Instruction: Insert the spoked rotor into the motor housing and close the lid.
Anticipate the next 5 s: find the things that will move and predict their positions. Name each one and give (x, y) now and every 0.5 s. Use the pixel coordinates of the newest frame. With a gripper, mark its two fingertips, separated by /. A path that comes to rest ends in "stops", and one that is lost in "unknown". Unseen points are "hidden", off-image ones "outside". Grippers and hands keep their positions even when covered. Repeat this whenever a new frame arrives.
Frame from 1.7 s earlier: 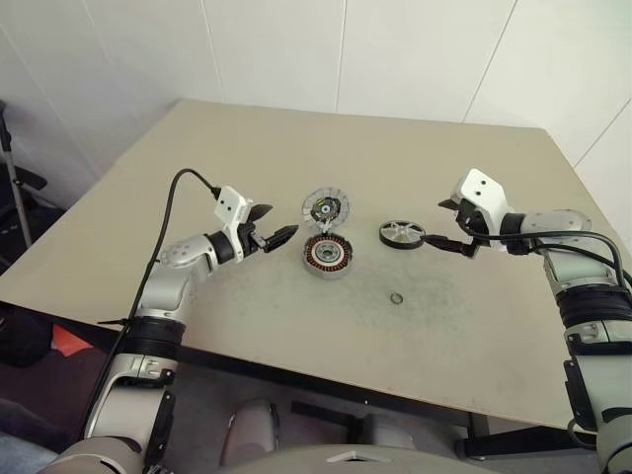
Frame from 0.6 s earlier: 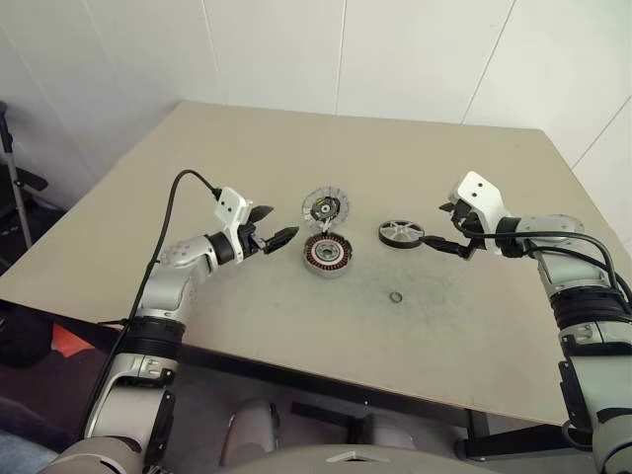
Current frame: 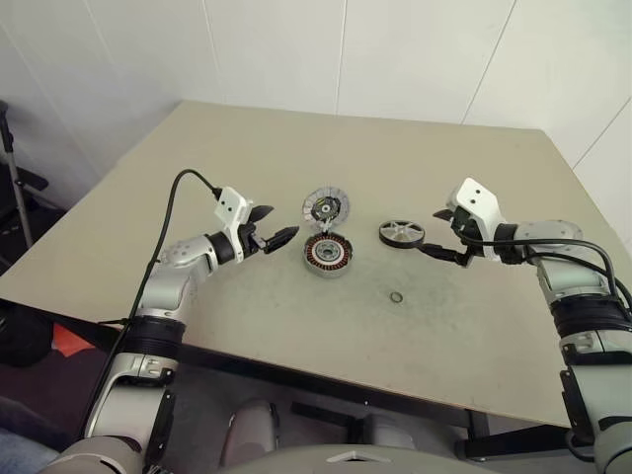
spoked rotor: (402, 234) (402, 231) (403, 227) (407, 219) (417, 211) (431, 213) (444, 225) (446, 237) (435, 243) stops
right gripper: (432, 215)/(416, 247) (421, 218)/(408, 244) (410, 221)/(400, 241) (410, 218)/(404, 231) (416, 213)/(415, 220) (431, 216)/(430, 223) (441, 231)/(440, 240) (448, 239)/(445, 256) (435, 230)/(431, 253) (422, 244)/(417, 267) (409, 278)/(406, 301)

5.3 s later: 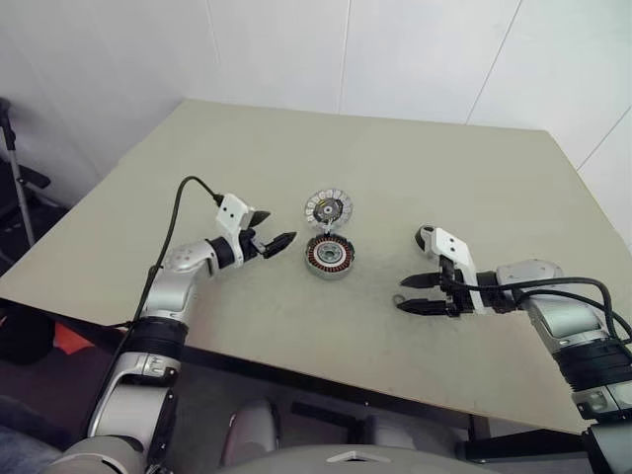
small metal ring: (398, 299) (398, 298) (399, 297) (400, 295) (412, 288) (425, 280) (416, 273) (400, 263) (383, 254) stops
right gripper: (399, 283)/(396, 306) (398, 285)/(396, 305) (398, 286)/(395, 303) (397, 288)/(396, 300) (410, 282)/(408, 293) (423, 275)/(420, 285) (414, 265)/(410, 277) (398, 251)/(392, 269) (381, 238)/(373, 260) (379, 226)/(368, 257) (381, 227)/(369, 260)

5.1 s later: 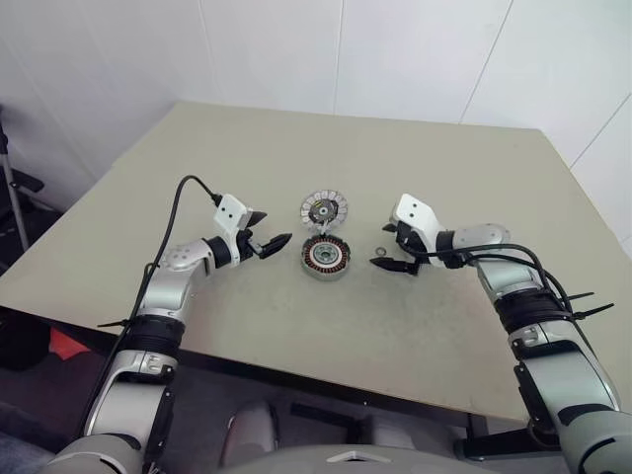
spoked rotor: hidden (432, 246) (432, 246) (430, 245) (429, 245) (429, 245) (430, 248) (428, 255) stops
left gripper: (267, 214)/(292, 234) (267, 214)/(292, 234) (267, 218)/(292, 238) (269, 220)/(294, 241) (269, 221)/(294, 242) (269, 221)/(293, 242) (271, 224)/(296, 245) (276, 225)/(300, 246) stops
right gripper: (381, 228)/(369, 261) (382, 236)/(369, 265) (385, 239)/(370, 267) (385, 223)/(374, 257) (376, 223)/(367, 259) (362, 240)/(354, 273) (403, 230)/(391, 260) (422, 214)/(405, 244) (392, 219)/(376, 249) (381, 233)/(365, 261) (385, 240)/(370, 262)

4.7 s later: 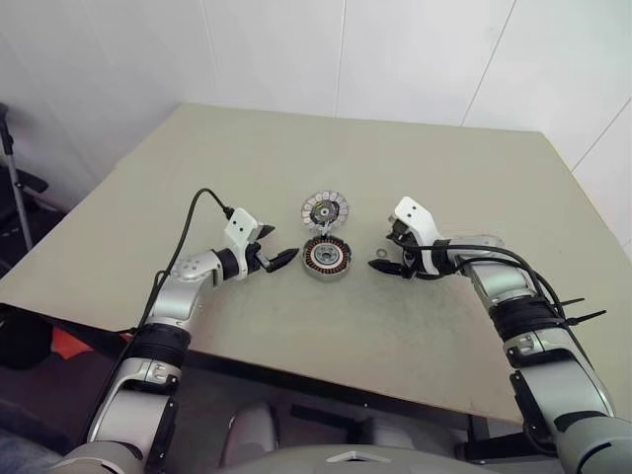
small metal ring: (380, 252) (380, 252) (380, 252) (380, 254) (380, 255) (386, 243) (397, 222) (370, 222) (378, 260) (408, 321) (434, 336)
right gripper: (385, 237)/(368, 263) (384, 242)/(371, 262) (384, 244)/(371, 265) (383, 248)/(373, 265) (381, 250)/(375, 260) (387, 238)/(382, 247) (399, 217)/(395, 227) (372, 216)/(368, 228) (379, 253)/(376, 267) (408, 313)/(407, 329) (433, 328)/(433, 344)

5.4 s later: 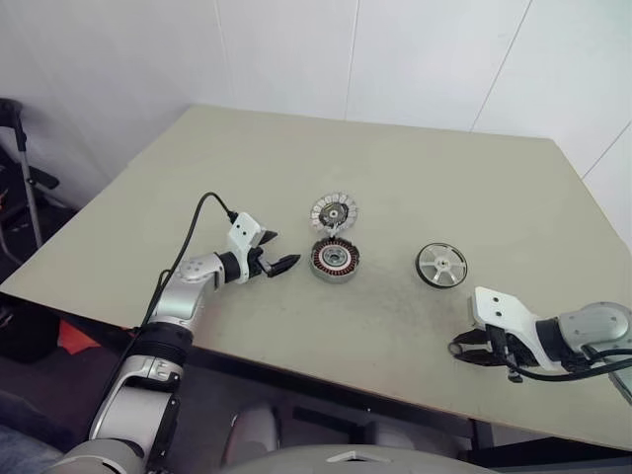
spoked rotor: (440, 266) (437, 264) (440, 263) (438, 261) stops
motor housing with copper coils: (332, 259) (332, 259) (332, 259) (331, 257) (329, 256) (327, 256) (326, 256) (326, 256) (337, 257) (354, 264) (363, 272)
round motor lid: (331, 212) (331, 212) (331, 212) (330, 210) (327, 208) (325, 208) (324, 208) (324, 208) (334, 210) (351, 215) (362, 222)
right gripper: (452, 341)/(453, 356) (452, 299)/(451, 331) (403, 258)/(397, 295) (363, 250)/(355, 283) (354, 253)/(347, 283) (348, 253)/(344, 278) (342, 256)/(343, 281) (337, 258)/(341, 280) (346, 261)/(352, 278) (364, 268)/(370, 286) (376, 270)/(381, 292)

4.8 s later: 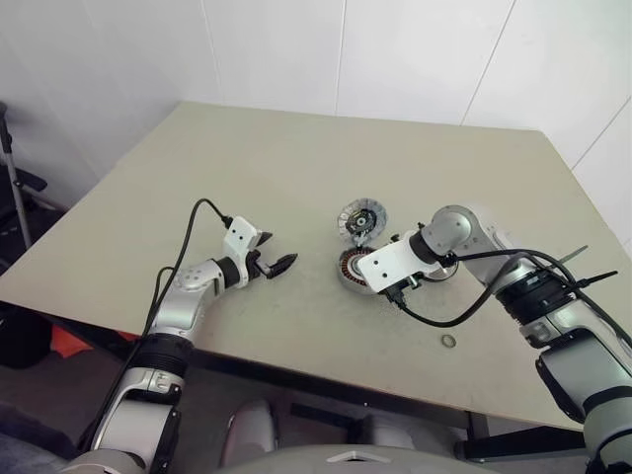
small metal ring: (447, 340) (447, 340) (453, 346) (453, 346) (454, 347) (455, 350) (455, 350) (456, 347) (410, 276) (385, 269) (372, 268)
round motor lid: (361, 220) (363, 224) (371, 226) (371, 226) (372, 227) (373, 229) (373, 229) (373, 229) (368, 229) stops
left gripper: (273, 234)/(298, 254) (273, 233)/(297, 253) (284, 222)/(308, 238) (289, 227)/(312, 245) (289, 230)/(311, 247) (287, 229)/(310, 247) stops
right gripper: (374, 275)/(380, 293) (378, 263)/(382, 290) (414, 255)/(414, 292) (445, 312)/(451, 353) (446, 322)/(452, 358) (446, 331)/(451, 359) (446, 335)/(451, 359) (449, 339)/(452, 355) (407, 269)/(408, 283) (381, 261)/(382, 276) (367, 260)/(367, 275)

